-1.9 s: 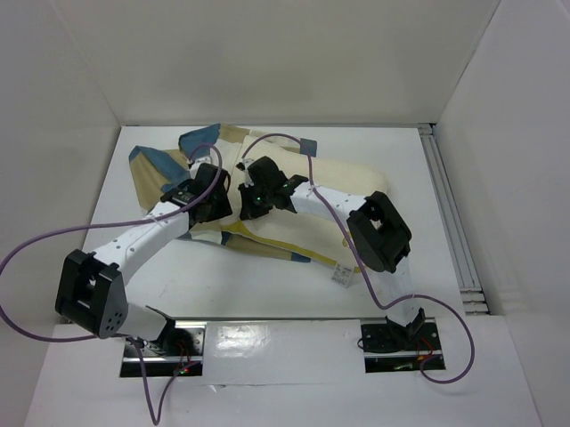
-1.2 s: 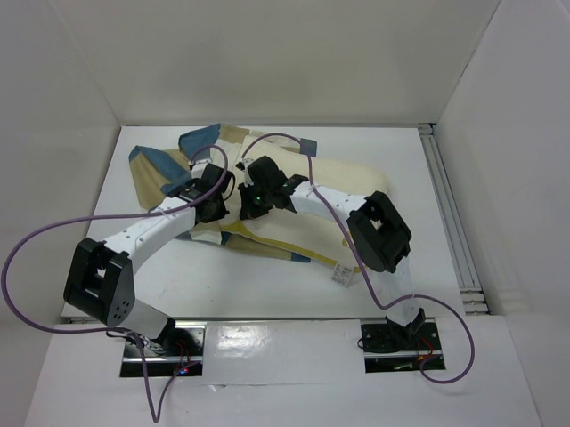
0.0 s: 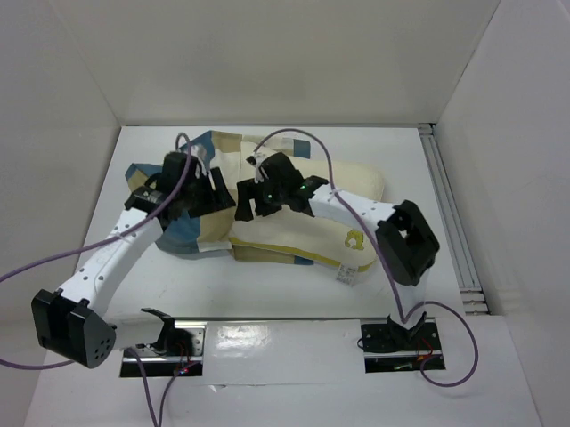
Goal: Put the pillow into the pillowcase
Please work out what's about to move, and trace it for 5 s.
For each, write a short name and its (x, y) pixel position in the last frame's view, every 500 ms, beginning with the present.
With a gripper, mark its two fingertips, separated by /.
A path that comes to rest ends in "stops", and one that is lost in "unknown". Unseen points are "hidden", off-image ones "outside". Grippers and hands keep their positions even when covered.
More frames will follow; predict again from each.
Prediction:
cream pillow with yellow edge: (300, 206) (300, 206) (300, 206) (302, 206) (307, 199) (289, 219) (289, 219) (285, 214) (287, 209) (283, 195) (271, 219)
blue, tan and cream checked pillowcase: (221, 195) (221, 195) (222, 195) (227, 194) (240, 183) (240, 191) (239, 188) (235, 181) (237, 179) (232, 171) (208, 189)
robot's left gripper: (214, 208)/(234, 202) (224, 158)/(240, 152) (231, 157)/(244, 154) (238, 155)/(238, 155) (276, 143)/(276, 143) (255, 145)/(278, 142) (178, 190)/(203, 179) (193, 245)/(214, 232) (212, 246)/(232, 234) (240, 214)/(240, 214) (243, 247)/(243, 247)
robot's right gripper: (237, 217)/(256, 211) (277, 146)/(301, 145) (286, 164)/(289, 163) (286, 164)/(286, 164) (286, 147)/(286, 147) (276, 158)/(302, 158) (229, 239)/(250, 216) (243, 210)/(243, 210) (246, 200)/(246, 200) (246, 183)/(246, 183) (229, 207)/(229, 207)

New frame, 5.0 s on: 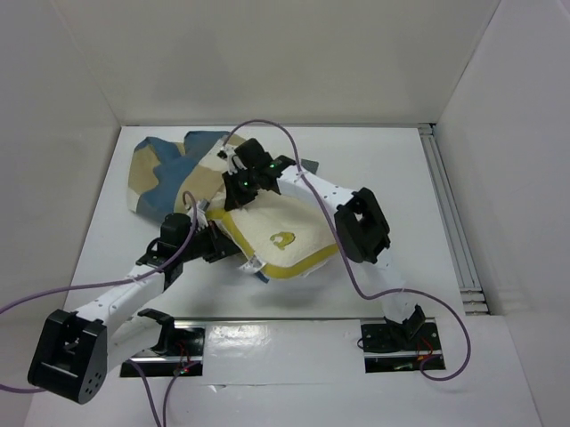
cream pillow with yellow edge: (271, 219) (277, 223) (281, 226) (281, 229) (249, 245) (232, 254) (234, 252) (219, 241) (195, 222) (206, 185) (228, 195)
blue, tan and cream checked pillowcase: (208, 189) (206, 189) (205, 188) (203, 187) (202, 180) (200, 176) (199, 175) (229, 183) (242, 189) (267, 189) (290, 180)
robot's left gripper: (243, 248)/(243, 248) (255, 238)/(255, 238) (216, 232)/(231, 231) (223, 221)/(242, 215) (238, 200)/(263, 195) (243, 195)/(269, 192) (251, 195)/(251, 195) (236, 181)/(236, 181) (223, 170)/(223, 170) (248, 170)/(248, 170) (245, 184)/(272, 177)
robot's right gripper: (229, 207)/(229, 207) (241, 163)/(241, 163) (231, 215)/(250, 205) (332, 194)/(338, 196) (295, 211)/(319, 212) (282, 181)/(304, 177) (274, 174)/(279, 172) (273, 188)/(273, 188) (255, 189)/(255, 189) (268, 241)/(268, 241) (290, 225)/(310, 219)

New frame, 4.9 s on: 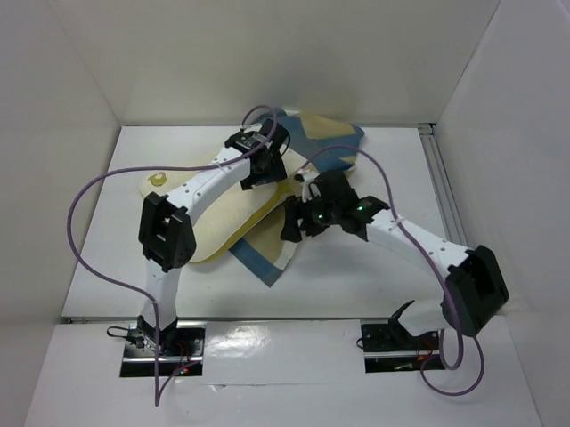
cream pillow with yellow edge: (227, 195) (233, 194) (236, 196) (248, 207) (260, 218) (261, 219) (265, 218) (258, 208) (251, 202) (254, 202) (253, 197)
blue, tan and cream checked pillowcase: (290, 180) (289, 179) (290, 179) (297, 180) (305, 182) (305, 182) (307, 179) (327, 177) (336, 182) (332, 180) (328, 176)
robot's left gripper: (251, 186)/(275, 179) (187, 177)/(213, 168) (188, 212)/(208, 204) (236, 227)/(260, 224) (230, 204)/(256, 201) (292, 201)/(318, 208) (308, 202)/(308, 202) (267, 158)/(267, 158) (275, 202)/(275, 202) (280, 189)/(280, 189) (283, 185)/(283, 185)
robot's right gripper: (282, 236)/(300, 228) (314, 202)/(337, 207) (301, 220)/(316, 222) (325, 204)/(325, 204) (332, 195)/(355, 199) (339, 213)/(349, 216) (340, 209)/(340, 209) (277, 185)/(277, 185) (285, 261)/(285, 261) (325, 201)/(349, 210) (301, 228)/(302, 228)

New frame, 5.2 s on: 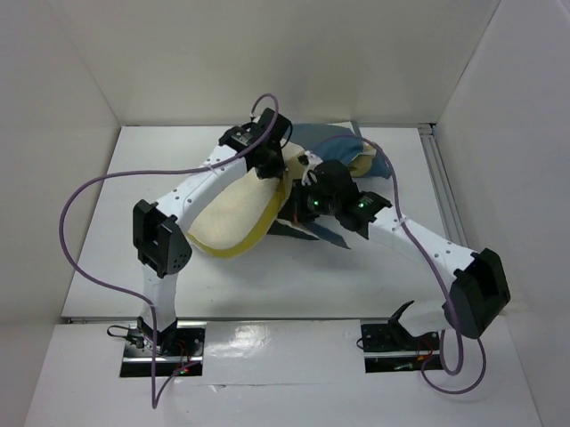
cream pillow with yellow edge: (252, 193) (258, 190) (272, 211) (277, 211) (307, 213) (318, 209) (327, 207) (329, 208) (327, 191) (295, 193) (294, 183)
blue, tan and cream checked pillowcase: (328, 176) (324, 182) (336, 182) (334, 181) (325, 175) (319, 175) (321, 177) (320, 177) (317, 170) (273, 174) (264, 185)
robot's left gripper: (278, 173)/(278, 173) (278, 171)/(278, 171) (273, 166)/(295, 165) (206, 199)/(223, 193) (238, 227)/(264, 223) (212, 237)/(237, 228) (241, 235)/(263, 229) (253, 231)/(273, 228) (277, 218)/(277, 218) (269, 223)/(269, 223) (252, 244)/(252, 244)
robot's right gripper: (279, 216)/(279, 216) (272, 241)/(274, 240) (315, 201)/(330, 203) (274, 231)/(296, 230) (304, 188)/(332, 191) (280, 211)/(281, 211) (300, 186)/(300, 186) (302, 191)/(302, 191) (305, 183)/(305, 183) (268, 164)/(268, 164) (270, 147)/(270, 147)

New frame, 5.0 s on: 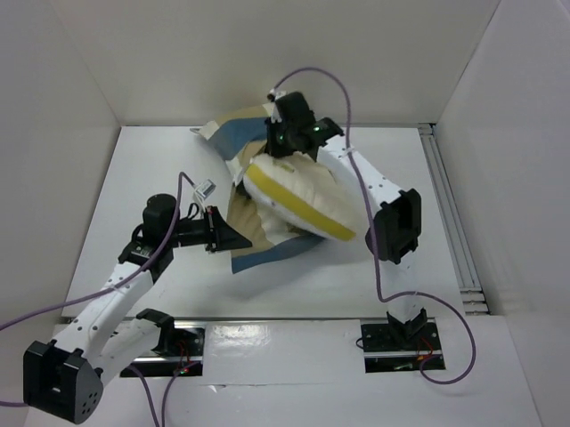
cream pillow with yellow edge: (294, 182) (276, 211) (273, 218) (246, 221) (230, 221) (231, 216) (226, 212) (250, 192) (249, 180) (273, 194) (276, 198)
blue, tan and cream checked pillowcase: (265, 185) (257, 201) (256, 209) (242, 208) (234, 204) (235, 203) (236, 201) (277, 179) (282, 182) (300, 200) (290, 200)
robot's left gripper: (252, 245)/(252, 245) (235, 258)/(239, 257) (213, 232)/(231, 229) (232, 232)/(258, 232) (249, 226)/(277, 232) (260, 215)/(260, 215) (255, 207)/(255, 207) (260, 170)/(260, 170) (269, 172)/(269, 172) (293, 188)/(293, 188) (248, 176)/(274, 172)
robot's right gripper: (268, 154)/(268, 154) (244, 198)/(246, 197) (322, 180)/(329, 181) (287, 238)/(302, 237) (306, 223)/(329, 227) (291, 218)/(312, 222) (284, 209)/(284, 209) (278, 208)/(278, 208) (277, 190)/(277, 190) (308, 245)/(308, 245) (298, 217)/(324, 216)

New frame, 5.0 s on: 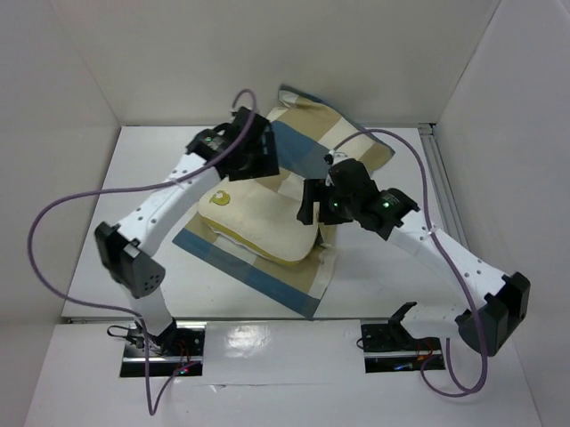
cream pillow with yellow edge: (276, 198) (276, 198) (295, 197) (296, 196) (294, 190) (281, 149) (261, 166) (250, 186) (248, 194) stops
blue, tan and cream checked pillowcase: (290, 200) (290, 200) (301, 196) (302, 195) (302, 193) (287, 184) (263, 185) (248, 190) (248, 209) stops
robot's left gripper: (247, 176)/(274, 172) (183, 204)/(207, 196) (198, 242)/(220, 234) (215, 263)/(233, 256) (235, 261)/(235, 261) (241, 257)/(241, 257) (237, 244)/(237, 244) (234, 237)/(257, 239) (232, 194)/(257, 198) (232, 188)/(254, 193) (238, 193)/(256, 200)
robot's right gripper: (298, 217)/(324, 216) (267, 231)/(287, 228) (306, 215)/(331, 215) (270, 240)/(297, 236) (275, 236)/(283, 232) (292, 152)/(292, 152) (284, 173)/(284, 173) (289, 236)/(316, 227) (289, 250)/(311, 252) (282, 239)/(304, 246) (293, 223)/(307, 239)

